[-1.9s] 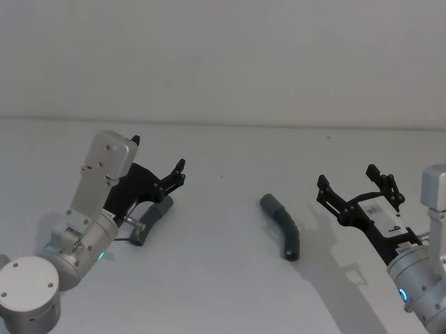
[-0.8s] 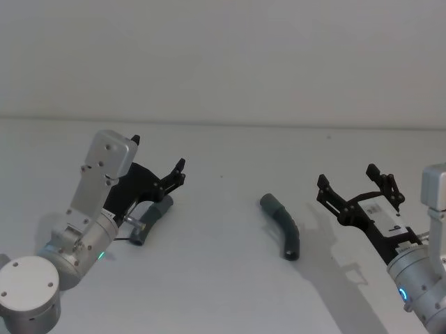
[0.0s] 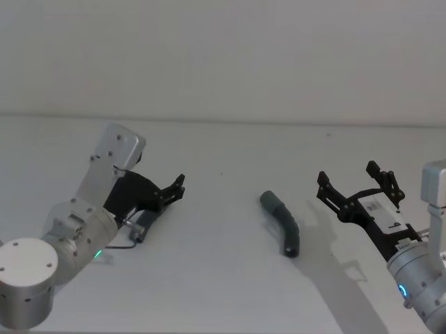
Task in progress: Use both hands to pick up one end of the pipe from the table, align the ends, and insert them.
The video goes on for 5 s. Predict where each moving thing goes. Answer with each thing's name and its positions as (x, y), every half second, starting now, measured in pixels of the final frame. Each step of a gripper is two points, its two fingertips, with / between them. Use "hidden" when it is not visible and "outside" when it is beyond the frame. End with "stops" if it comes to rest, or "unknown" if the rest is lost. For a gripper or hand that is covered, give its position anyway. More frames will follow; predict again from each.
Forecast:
robot's left gripper: (139, 155)/(180, 179) (126, 175)/(165, 199) (121, 180)/(157, 204) (123, 180)/(158, 204) (132, 177)/(166, 200) (136, 181)/(170, 203) (139, 187)/(173, 207) (142, 193)/(172, 210) (150, 198)/(165, 207) stops
robot's right gripper: (324, 182)/(370, 171) (324, 182)/(370, 171) (324, 182)/(370, 171) (324, 182)/(370, 171) (324, 182)/(370, 171) (324, 182)/(370, 171) (324, 182)/(370, 171) (324, 182)/(370, 171) (324, 182)/(370, 171) (318, 178)/(363, 166) (297, 186)/(340, 172)

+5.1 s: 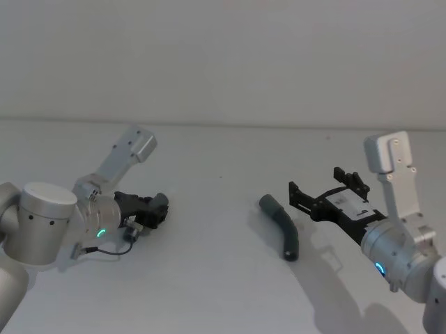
gray corrugated pipe with socket: (284, 225) (284, 225) (284, 225) (284, 225) (284, 225) (284, 225) (284, 225) (284, 225) (280, 227) (277, 229) (275, 225)
robot's right gripper: (295, 190)/(337, 175) (288, 210)/(327, 190) (283, 224)/(320, 202) (278, 227)/(314, 205) (270, 228)/(306, 207) (266, 231)/(302, 211) (263, 234)/(298, 215) (261, 236)/(296, 218) (265, 234)/(291, 221) (274, 230)/(284, 226) (274, 230)/(283, 225)

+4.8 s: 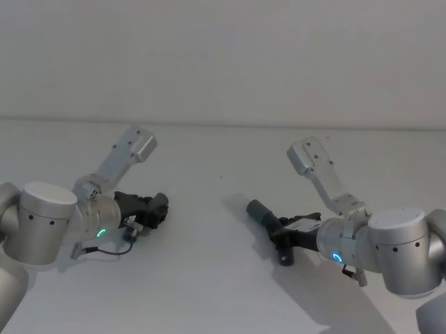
gray pipe with white connector: (148, 214) (152, 200) (156, 187) (160, 168) (158, 170) (158, 180) (158, 190) (159, 199) (160, 202) (162, 204) (165, 206)
gray corrugated pipe with socket: (275, 230) (275, 218) (275, 206) (284, 198) (292, 205) (286, 208) (280, 211) (274, 213) (270, 214) (265, 214) (262, 213)
robot's left gripper: (151, 200)/(163, 207) (152, 197)/(165, 205) (161, 170)/(173, 179) (168, 149)/(179, 161) (169, 154)/(178, 167) (170, 173)/(176, 187) (173, 185)/(177, 201) (178, 188)/(181, 205) (181, 191)/(184, 208) stops
robot's right gripper: (274, 230)/(283, 225) (273, 228)/(282, 223) (273, 207)/(282, 202) (281, 200)/(290, 193) (290, 208)/(297, 198) (286, 210)/(291, 198) (278, 215)/(282, 201) (273, 219)/(276, 205) (267, 221)/(270, 207) (264, 219)/(267, 205) (261, 216)/(265, 203)

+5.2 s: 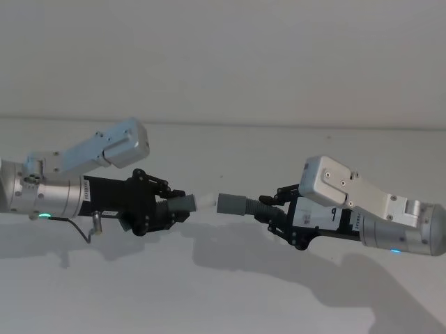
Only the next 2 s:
gray pipe with white connector: (166, 207) (169, 207) (171, 209) (174, 213) (175, 216)
robot's left gripper: (184, 194)/(187, 211) (187, 194)/(190, 211) (190, 197)/(193, 214) (194, 202)/(196, 219) (196, 204)/(197, 221)

